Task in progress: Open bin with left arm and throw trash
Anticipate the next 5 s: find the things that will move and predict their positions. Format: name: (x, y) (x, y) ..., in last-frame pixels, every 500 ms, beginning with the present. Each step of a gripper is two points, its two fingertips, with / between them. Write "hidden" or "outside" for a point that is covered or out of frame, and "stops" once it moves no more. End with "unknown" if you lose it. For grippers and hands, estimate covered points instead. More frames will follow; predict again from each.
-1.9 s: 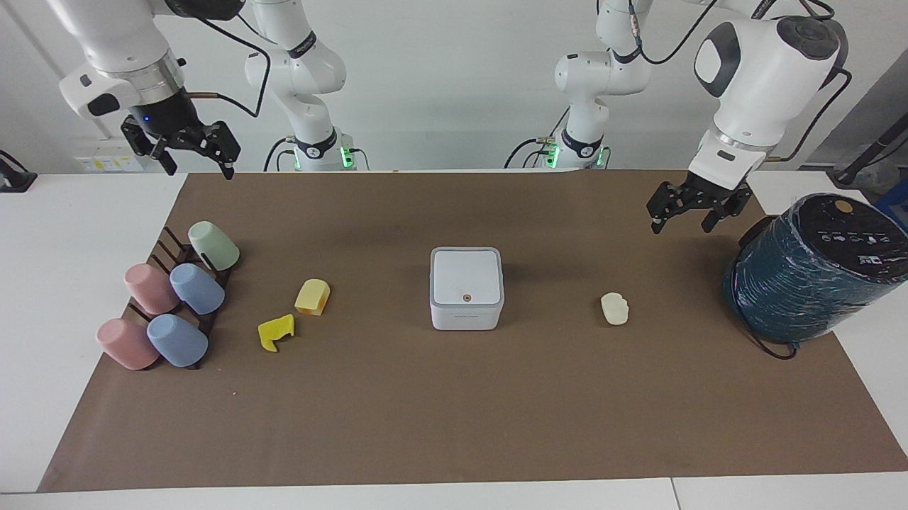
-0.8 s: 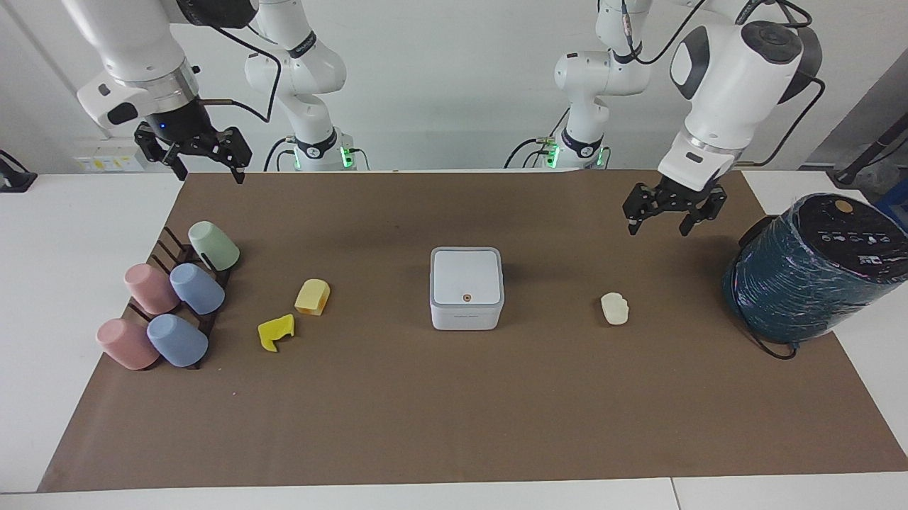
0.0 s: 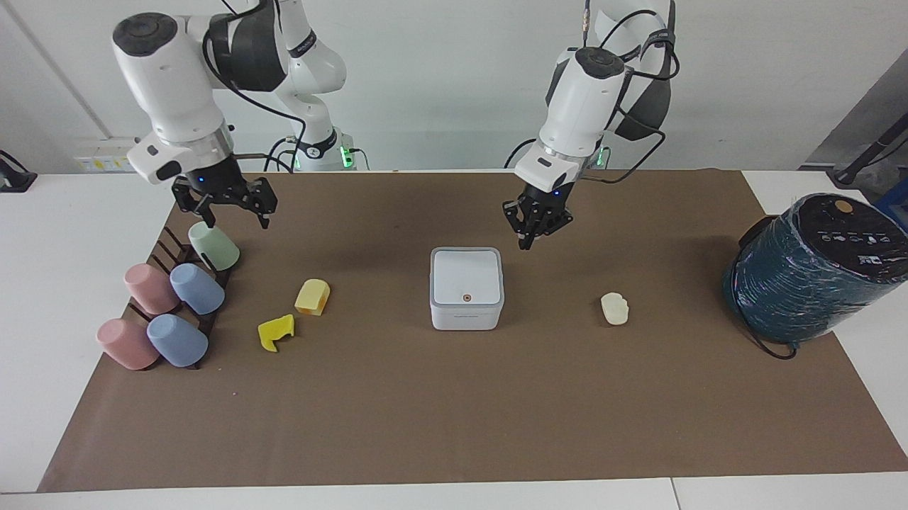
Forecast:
pale yellow food chunk: (312, 296) (312, 296) (312, 296) (312, 296) (313, 299) (318, 286) (405, 264) (464, 284) (461, 286) (462, 288) (474, 295)
robot's left gripper: (522, 247)/(526, 248) (481, 258)/(481, 259) (468, 285)/(468, 285) (464, 292)/(464, 292) (493, 283)/(494, 283) (548, 302)/(557, 301) (590, 312)/(624, 310) (598, 317)/(633, 316) (604, 318)/(636, 317) (609, 317)/(619, 317) (618, 322)/(625, 322)
robot's right gripper: (215, 225)/(264, 226) (266, 278)/(310, 278) (285, 299)/(324, 300) (293, 302)/(331, 302) (306, 305)/(318, 305) (315, 287)/(318, 287) (399, 268)/(402, 269) (461, 287)/(463, 288) (453, 283)/(479, 288) (453, 278)/(490, 283) (407, 281)/(451, 282)

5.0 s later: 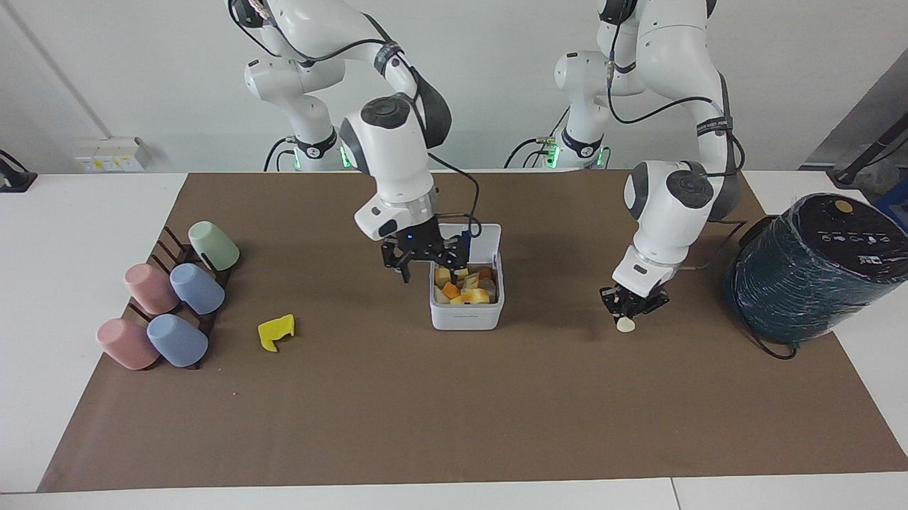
bright yellow scrap: (275, 331) (275, 331) (275, 331) (275, 331) (281, 331) (321, 309) (425, 284) (463, 285) stops
off-white food piece: (624, 319) (554, 298) (487, 273) (458, 270) (448, 281) stops
robot's left gripper: (618, 322)/(625, 322) (549, 302)/(554, 302) (476, 276)/(490, 277) (466, 271)/(509, 272) (518, 270)/(563, 266) (667, 233)/(716, 232) (712, 211)/(765, 211) (707, 211)/(759, 211) stops
robot's right gripper: (409, 280)/(453, 282) (292, 310)/(338, 299) (263, 334)/(301, 310) (258, 345)/(294, 319) (276, 337)/(285, 331) (321, 307)/(322, 307) (427, 283)/(427, 283) (462, 283)/(466, 282) (446, 282)/(484, 272) (334, 282)/(384, 280) (255, 225)/(307, 231)

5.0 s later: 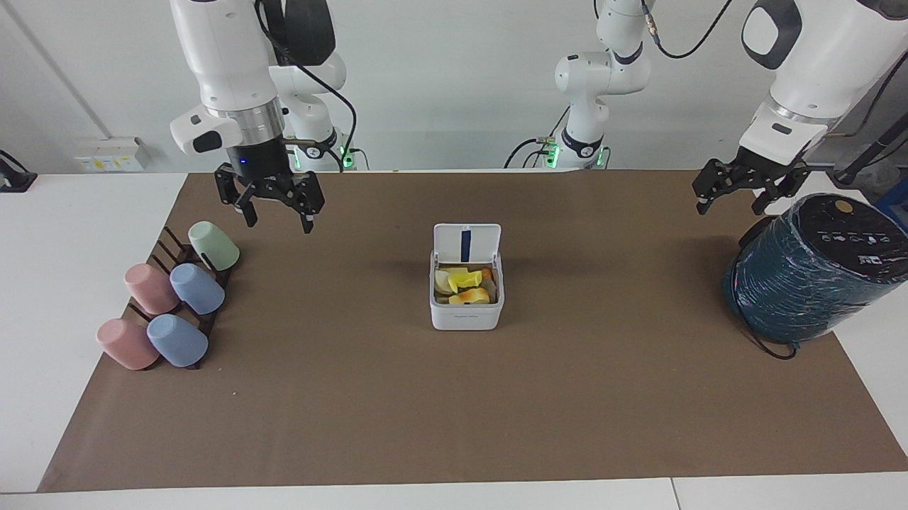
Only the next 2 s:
robot's right gripper: (256, 225)/(308, 231) (192, 176)/(244, 183) (167, 177)/(219, 180) (185, 172)/(237, 174) (187, 172)/(240, 174)

